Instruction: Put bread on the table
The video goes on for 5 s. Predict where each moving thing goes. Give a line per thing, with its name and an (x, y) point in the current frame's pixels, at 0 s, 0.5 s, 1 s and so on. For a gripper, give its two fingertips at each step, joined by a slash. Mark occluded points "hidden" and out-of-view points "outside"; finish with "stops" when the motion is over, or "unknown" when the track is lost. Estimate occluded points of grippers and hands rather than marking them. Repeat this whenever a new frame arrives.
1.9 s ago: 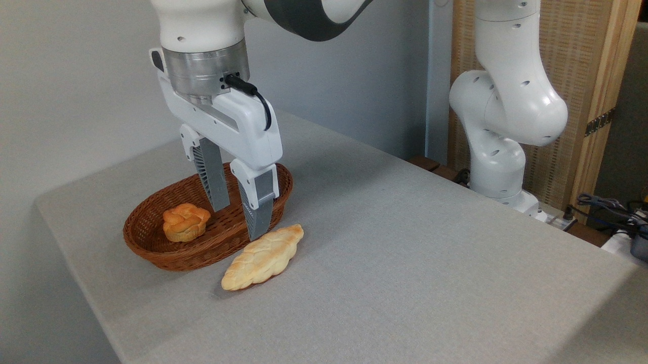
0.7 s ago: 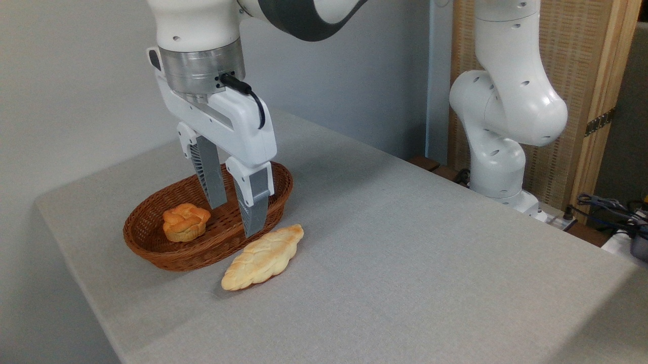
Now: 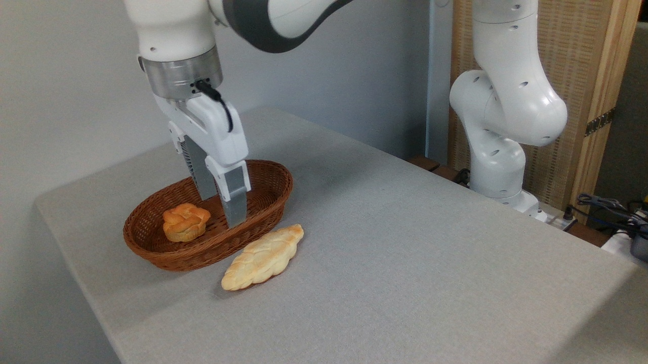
round orange bread roll: (186, 222) (186, 222) (186, 222) (186, 222) (186, 222) (186, 218) (186, 217) (180, 211) (180, 201) (216, 233) (253, 266)
robot gripper: (209, 197)/(237, 223) (188, 190)/(208, 215) (171, 203)/(186, 226) (177, 211)/(190, 232) (182, 219)/(194, 237) (185, 220)/(194, 235) (184, 217)/(193, 233) (177, 209)/(186, 223) (175, 196)/(186, 209) (206, 220)/(229, 240) (241, 254)/(266, 276)

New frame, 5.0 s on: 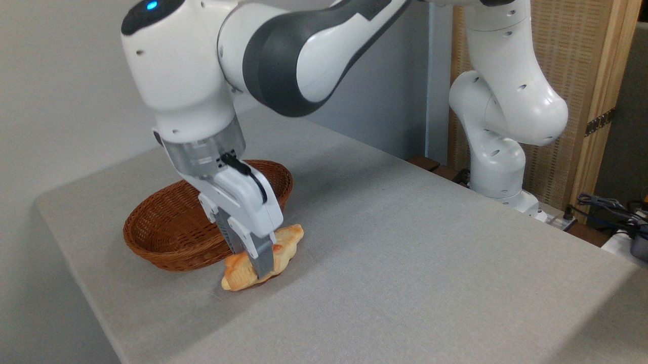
round orange bread roll: (253, 266) (256, 289) (258, 302) stops
robot gripper: (241, 254)/(266, 276) (243, 256)/(275, 283) (237, 248)/(273, 277) (219, 217)/(255, 246) (220, 212)/(254, 241) stops

